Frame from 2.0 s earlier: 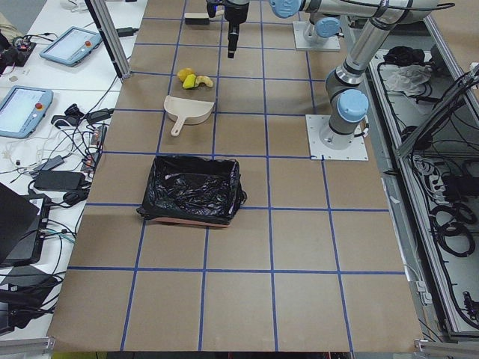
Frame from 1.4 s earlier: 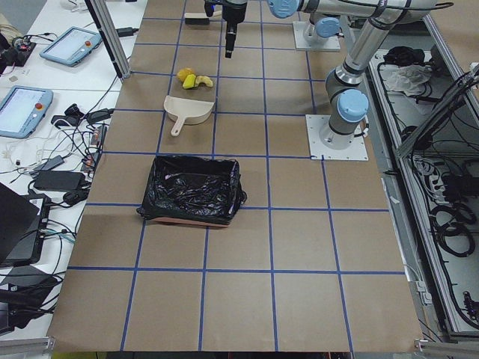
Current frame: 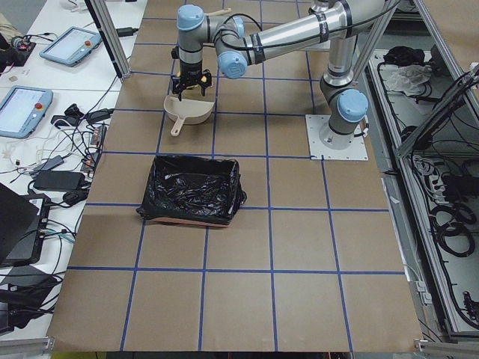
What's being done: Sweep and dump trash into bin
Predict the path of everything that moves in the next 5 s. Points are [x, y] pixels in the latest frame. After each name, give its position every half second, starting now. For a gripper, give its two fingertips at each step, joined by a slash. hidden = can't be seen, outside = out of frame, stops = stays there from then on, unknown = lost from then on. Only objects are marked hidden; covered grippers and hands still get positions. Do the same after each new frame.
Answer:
robot's left gripper: [181, 100]/[202, 96] [174, 110]/[195, 109] [170, 119]/[191, 120] [169, 124]/[190, 126] [169, 128]/[189, 129] [170, 130]/[189, 131] [171, 129]/[189, 131] [174, 131]/[186, 131] [176, 131]/[184, 131] stops
robot's right gripper: outside outside [222, 10]/[222, 1] [222, 16]/[222, 8] [222, 19]/[222, 11] [222, 19]/[222, 12] [223, 20]/[223, 15] [222, 19]/[222, 14] stops

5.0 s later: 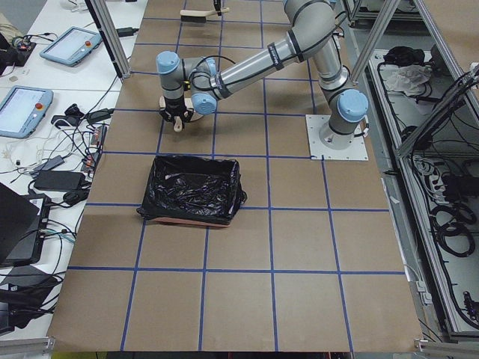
hand brush with black bristles: [200, 15] [195, 28] [195, 39] [196, 51] [197, 61] [198, 66] hidden hidden hidden hidden hidden
yellow sponge piece: hidden [189, 82] [189, 82] [189, 82] [189, 82] [189, 83] [187, 89] [186, 95] hidden hidden hidden
robot's right gripper: [220, 17]/[220, 15] [216, 31]/[216, 28] [218, 46]/[218, 43] [219, 56]/[220, 53] [223, 63]/[224, 61] [226, 69]/[227, 66] [228, 76]/[229, 73] [226, 88]/[227, 85] [228, 96]/[229, 94] [228, 97]/[229, 95] [225, 82]/[226, 79]

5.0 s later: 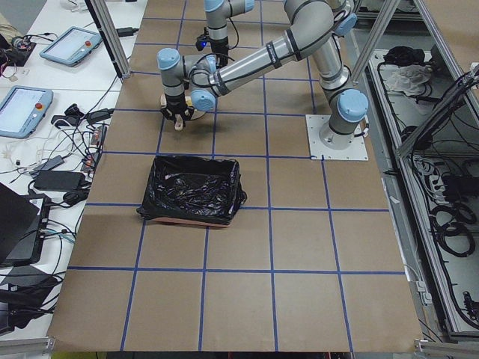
robot's right gripper: [224, 81]/[226, 78] [215, 74]/[216, 71] [209, 76]/[210, 73] [208, 82]/[209, 79] [211, 86]/[212, 83] [215, 91]/[216, 88] [216, 95]/[217, 92] [218, 95]/[219, 92] [214, 81]/[216, 78] [211, 48]/[212, 45] [215, 31]/[216, 28]

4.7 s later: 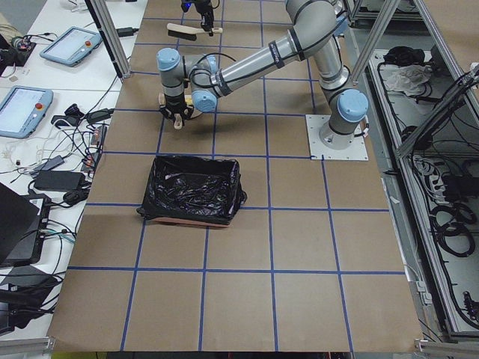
beige dustpan: [183, 105] [179, 106] [182, 116] [185, 128] [192, 145] [202, 172] [212, 195] [217, 199] [214, 200] [211, 199] [208, 198]
hand brush with black bristles: [189, 31] [197, 21] [200, 16] [201, 13] [202, 11] [202, 12] [202, 14] [203, 16] stops
orange-yellow potato-like lump: [170, 99] [165, 101] [166, 112] [168, 124] [173, 141] [183, 166] [192, 187] [196, 187] [197, 184] [194, 182] [194, 179]
pale croissant-shaped piece: [194, 99] [188, 101] [193, 112] [200, 124] [208, 142] [219, 168] [228, 191] [229, 194] [225, 191] [219, 186] [216, 183]
robot's left gripper: [176, 125]/[183, 125] [176, 129]/[184, 129] [180, 133]/[188, 132] [186, 146]/[194, 144] [197, 182]/[207, 180] [210, 215]/[220, 213] [207, 231]/[218, 230] [199, 228]/[210, 228] [189, 223]/[199, 225] [181, 217]/[191, 218] [172, 206]/[183, 208]
robot's right gripper: [212, 38]/[213, 34] [218, 25]/[219, 22] [221, 16]/[221, 13] [221, 13]/[222, 10] [221, 13]/[222, 10] [221, 14]/[221, 12] [221, 15]/[222, 13] [222, 17]/[222, 14] [222, 17]/[222, 15] [221, 18]/[221, 11] [214, 9]/outside

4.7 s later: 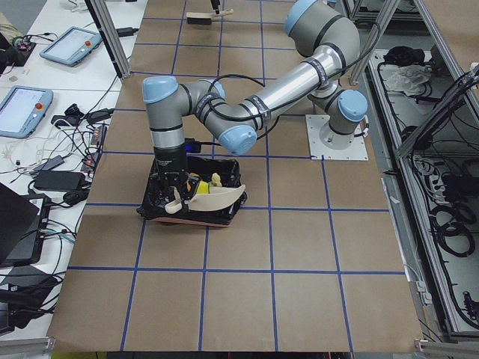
beige dustpan: [209, 199] [207, 196] [204, 194] [202, 189] [197, 176] [189, 152] [180, 123] [181, 111] [182, 108] stops
orange-yellow potato-like lump: [192, 180] [196, 179] [199, 177] stops
yellow sponge piece: [201, 189] [203, 194] [204, 198] stops
robot's left gripper: [175, 210]/[185, 212] [172, 204]/[182, 205] [167, 195]/[177, 196] [166, 194]/[176, 195] [161, 186]/[170, 189] [160, 165]/[169, 168] [158, 139]/[167, 140] [166, 131]/[174, 130] [173, 128]/[180, 128] stops
robot's right gripper: [218, 16]/[219, 7] [213, 1]/outside outside outside outside outside stops

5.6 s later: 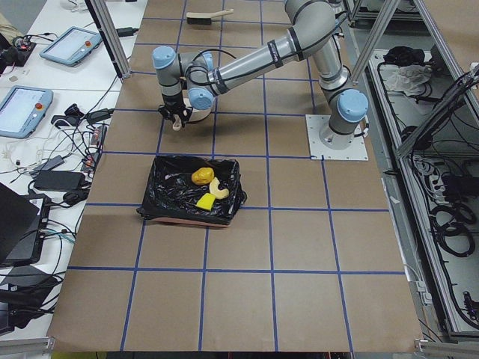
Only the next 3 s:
robot's left gripper: [176, 126]/[183, 127] [172, 126]/[184, 126] [166, 108]/[181, 107] [171, 84]/[187, 80] [192, 68]/[203, 58] [220, 64]/[223, 47] [231, 60]/[228, 44]

